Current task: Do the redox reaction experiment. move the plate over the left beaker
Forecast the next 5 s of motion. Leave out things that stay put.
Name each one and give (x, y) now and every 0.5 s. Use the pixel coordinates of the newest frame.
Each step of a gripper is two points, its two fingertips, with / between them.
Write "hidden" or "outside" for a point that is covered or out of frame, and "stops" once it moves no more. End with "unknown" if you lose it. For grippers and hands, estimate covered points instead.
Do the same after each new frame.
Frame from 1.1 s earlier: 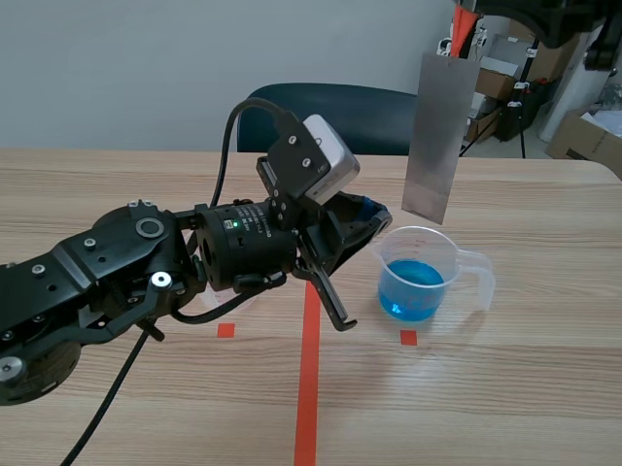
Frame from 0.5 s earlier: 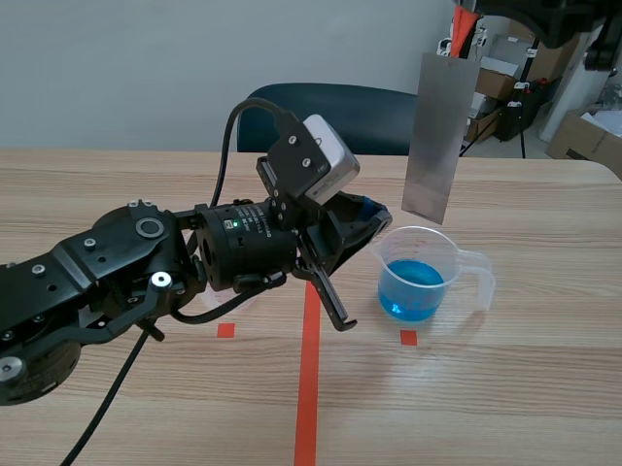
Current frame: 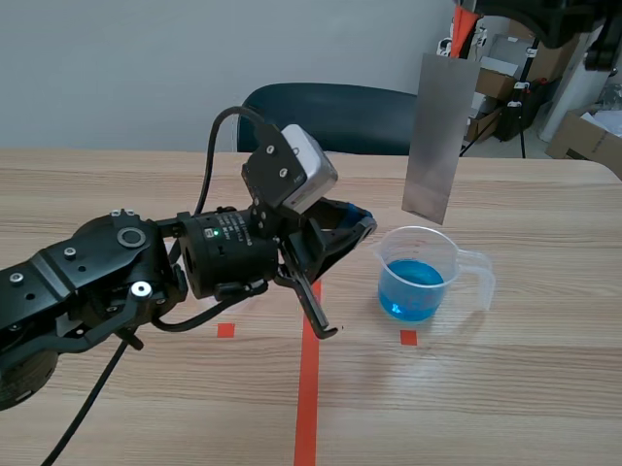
metal plate with orange loop: (437, 137) (439, 139) (416, 128) (375, 116) (332, 110) (303, 114) (277, 121) (252, 128) (235, 133) (211, 142) (183, 155)
robot's left gripper: (371, 225)/(371, 225) (289, 255)/(289, 255) (211, 297)/(226, 321) (129, 319)/(165, 367) (50, 375)/(100, 424) (35, 356)/(118, 394) (38, 340)/(124, 377) stops
robot's right gripper: outside outside (438, 5)/(440, 5) outside outside outside outside outside (213, 9)/(215, 9) (163, 7)/(165, 6) (162, 11)/(165, 11)

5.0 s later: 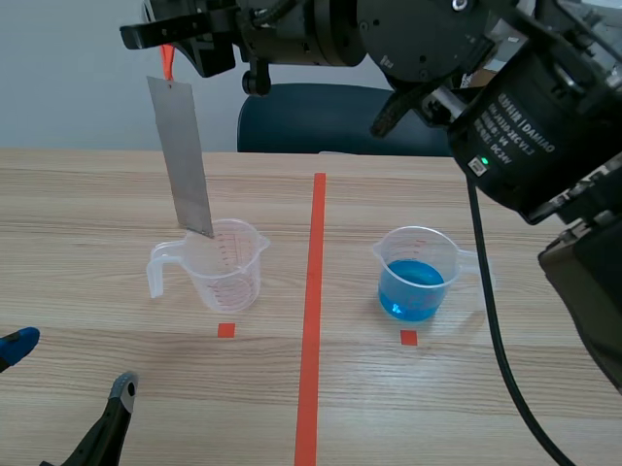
metal plate with orange loop: (183, 155) (190, 163) (204, 148) (199, 136) stops
robot's right gripper: (162, 11)/(165, 11) (165, 24)/(167, 24) (182, 10)/(184, 10) outside stops

